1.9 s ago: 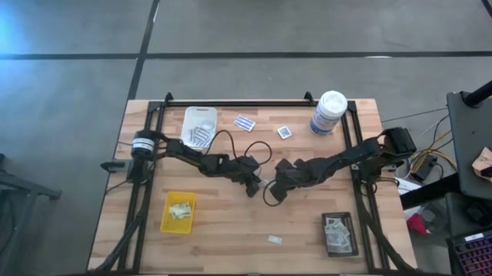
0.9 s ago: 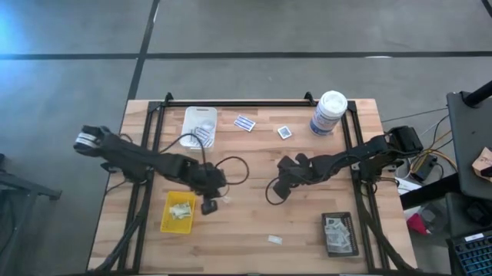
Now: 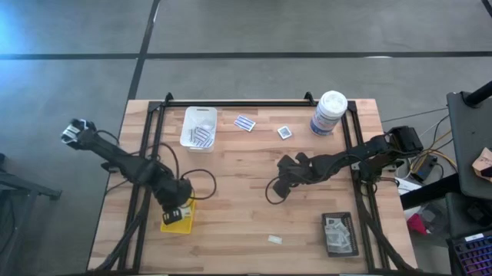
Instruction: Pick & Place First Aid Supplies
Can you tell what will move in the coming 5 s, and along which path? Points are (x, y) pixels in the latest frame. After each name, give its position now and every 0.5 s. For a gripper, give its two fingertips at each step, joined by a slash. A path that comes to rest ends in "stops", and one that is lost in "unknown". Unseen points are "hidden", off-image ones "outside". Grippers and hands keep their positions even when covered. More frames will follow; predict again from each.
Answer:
small beige bandage: (186, 212) (182, 216) (183, 222) stops
robot's left gripper: (176, 208)/(176, 208) (175, 210)/(175, 211) (176, 206)/(176, 211) (204, 194)/(202, 200) (233, 187)/(232, 194) (239, 174)/(239, 180) (239, 174)/(238, 180) (238, 175)/(238, 181) stops
robot's right gripper: (279, 176)/(281, 173) (279, 175)/(281, 174) (280, 178)/(282, 176) (296, 172)/(298, 170) (298, 163)/(301, 161) (283, 145)/(285, 143) (279, 131)/(280, 128) (281, 130)/(282, 128) (282, 137)/(283, 135) (276, 149)/(277, 147) (269, 165)/(270, 162)

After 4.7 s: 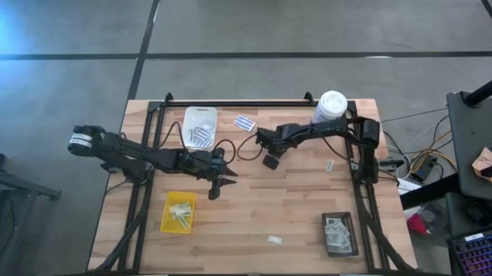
robot's left gripper: (237, 176)/(236, 181) (233, 177)/(233, 183) (231, 178)/(231, 184) (237, 181)/(237, 186) (250, 183)/(250, 189) stops
robot's right gripper: (274, 155)/(275, 153) (264, 170)/(265, 168) (257, 186)/(258, 184) (254, 180)/(254, 177) (267, 182)/(268, 179) (263, 182)/(264, 180) (261, 179)/(264, 176) (261, 181)/(264, 178) (260, 185)/(262, 183) (259, 187)/(260, 186) (259, 187)/(259, 187)

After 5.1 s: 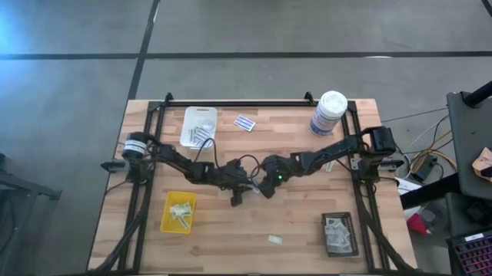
square wipe packet: (257, 186) (268, 192) (282, 201) (299, 214) hidden hidden hidden hidden (336, 235) stops
robot's left gripper: (252, 183)/(253, 188) (251, 179)/(251, 184) (248, 176)/(248, 182) (247, 176)/(248, 181) (247, 176)/(248, 181) (248, 176)/(248, 181) (248, 175)/(248, 181) (248, 175)/(248, 181) (248, 175)/(248, 181) (248, 174)/(248, 179) (253, 143)/(254, 148)
robot's right gripper: (259, 188)/(259, 188) (269, 190)/(269, 190) (287, 201)/(287, 201) (310, 217)/(310, 217) (334, 232)/(334, 232) (342, 237)/(342, 237) (342, 235)/(342, 235) (343, 234)/(343, 233) (349, 236)/(353, 233) (316, 208)/(319, 205) (305, 196)/(307, 192)

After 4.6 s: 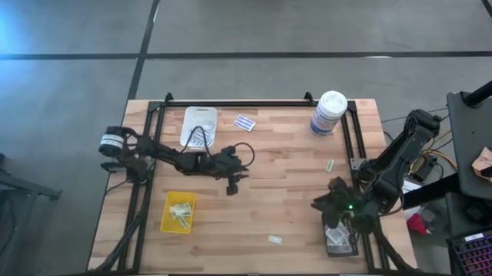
blue-striped white packet: (244, 123) (244, 123) (244, 123) (245, 124) (255, 142) (262, 161) (263, 175) (262, 178) stops
robot's left gripper: (248, 170)/(249, 175) (250, 136)/(252, 142) (242, 121)/(245, 125) (244, 122)/(247, 126) (250, 136)/(252, 140) (259, 163)/(260, 168) (261, 178)/(260, 183) (261, 184)/(259, 190) (259, 184)/(258, 190) (257, 185)/(256, 190) (254, 186)/(254, 191)
robot's right gripper: (312, 205)/(315, 201) (304, 196)/(306, 192) (298, 193)/(300, 189) (298, 191)/(300, 188) (297, 191)/(299, 189) (296, 190)/(298, 187) (294, 185)/(296, 183) (291, 180)/(294, 178) (288, 170)/(291, 169) (279, 165)/(282, 164) (271, 167)/(273, 166)

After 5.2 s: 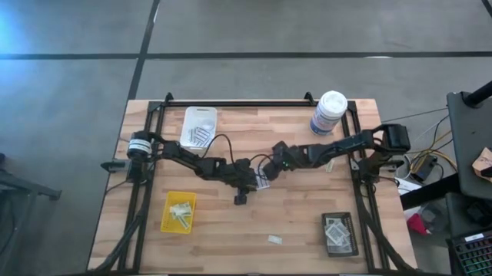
blue-striped white packet: (261, 179) (261, 179) (261, 179) (261, 179) (261, 181) (261, 183) (264, 187) stops
robot's right gripper: (269, 165)/(271, 163) (261, 168)/(265, 165) (260, 176)/(263, 173) (261, 178)/(263, 176) (262, 180)/(262, 180) (262, 183)/(262, 183) (267, 188)/(267, 188) (271, 194)/(271, 194) (271, 194)/(271, 194) (268, 193)/(268, 193) (268, 190)/(268, 190)

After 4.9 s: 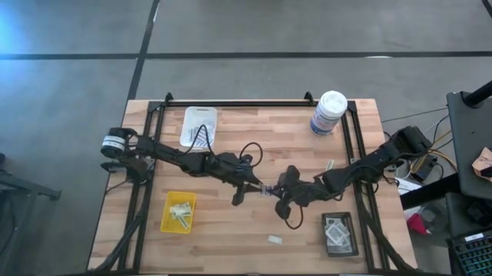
blue-striped white packet: (267, 190) (267, 189) (266, 188) (265, 189) (264, 191) (264, 189) (261, 188) (258, 182) (242, 167) (222, 150) hidden
robot's left gripper: (263, 185)/(262, 190) (262, 188)/(262, 188) (261, 187)/(261, 187) (262, 186)/(261, 187) (262, 183)/(262, 185) (261, 183)/(260, 189) (261, 184)/(261, 187) (261, 185)/(261, 185) (249, 167)/(249, 167) (214, 129)/(214, 129) (205, 122)/(205, 122)
robot's right gripper: (268, 191)/(268, 191) (268, 190)/(268, 190) (267, 190)/(268, 189) (266, 188)/(266, 187) (266, 188)/(266, 188) (266, 187)/(266, 187) (264, 185)/(264, 185) (263, 184)/(264, 182) (275, 180)/(278, 176) (279, 182)/(281, 178) (279, 186)/(281, 183)

